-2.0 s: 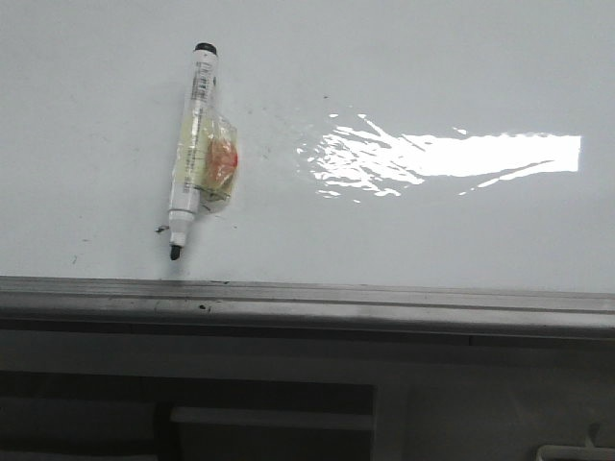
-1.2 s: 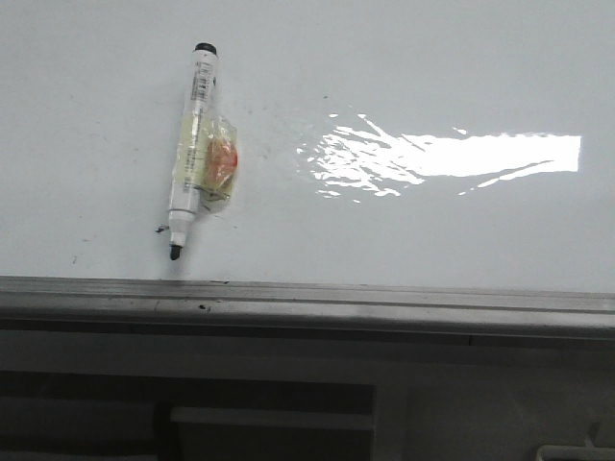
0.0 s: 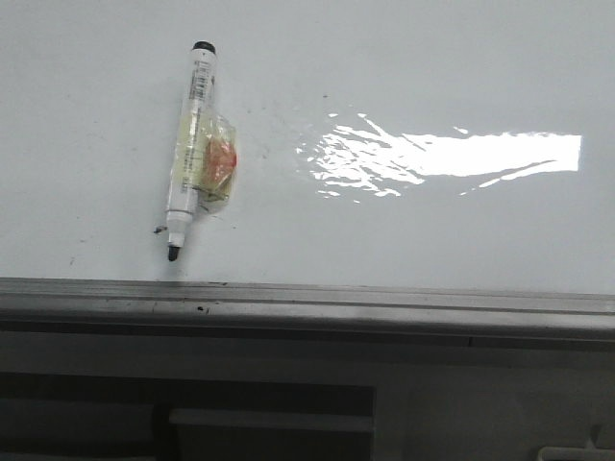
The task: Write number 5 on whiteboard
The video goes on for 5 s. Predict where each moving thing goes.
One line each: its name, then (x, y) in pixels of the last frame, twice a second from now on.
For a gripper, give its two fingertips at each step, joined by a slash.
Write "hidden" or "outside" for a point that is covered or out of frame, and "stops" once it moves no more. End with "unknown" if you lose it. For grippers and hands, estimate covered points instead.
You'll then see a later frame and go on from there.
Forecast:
white marker with taped red magnet: (196, 152) (196, 152) (196, 152) (210, 145) (381, 86) (424, 77) (426, 84) (431, 84) (467, 2) (450, 4) (439, 13)
left gripper: outside outside (189, 144)/(122, 168) (206, 152)/(205, 217) (309, 178)/(302, 134) (334, 188)/(323, 113) (332, 192)/(325, 115) (328, 215)/(319, 136) outside outside outside
right gripper: outside outside outside outside outside outside (367, 125)/(380, 77) (381, 122)/(394, 79) outside outside outside

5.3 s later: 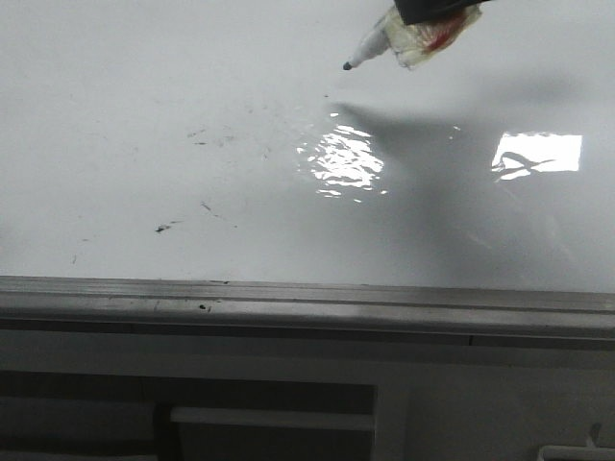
white marker with taped red magnet: (432, 19) (444, 70) (458, 126) (512, 126) (524, 171) (502, 140) (481, 72) (460, 83) (468, 90) (522, 74) (499, 62)
right gripper: (403, 13)/(415, 2) (411, 68)/(426, 47) (419, 122)/(433, 97) (474, 122)/(489, 99) (487, 168)/(502, 144) (465, 137)/(479, 111) (446, 64)/(461, 40) (424, 75)/(439, 52) (433, 84)/(448, 61) (488, 68)/(503, 46) (462, 58)/(476, 31)

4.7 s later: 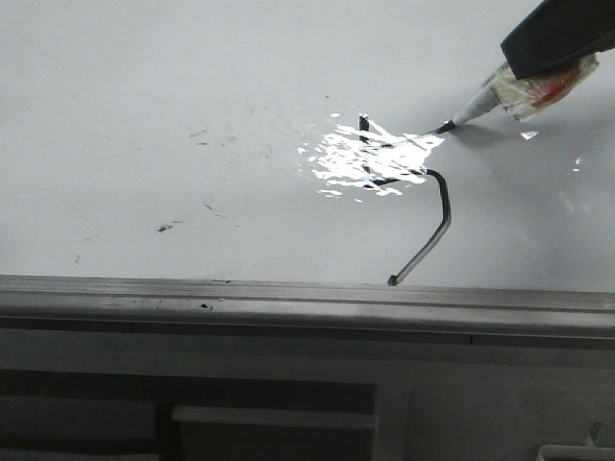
white marker with taped red magnet: (543, 67) (470, 58) (397, 50) (354, 35) (325, 31) (262, 43) (248, 91) (234, 91) (250, 142) (249, 145) (248, 147)
left gripper: outside outside (307, 200)/(274, 96) (307, 209)/(279, 110) (312, 184)/(283, 101) (238, 43)/(279, 146) (307, 96)/(282, 184) (299, 90)/(272, 182) (301, 83)/(277, 182) outside outside
right gripper: (510, 61)/(525, 40) (430, 56)/(444, 26) (349, 50)/(364, 11) (306, 35)/(325, 2) (293, 82)/(303, 24) outside outside outside outside outside outside

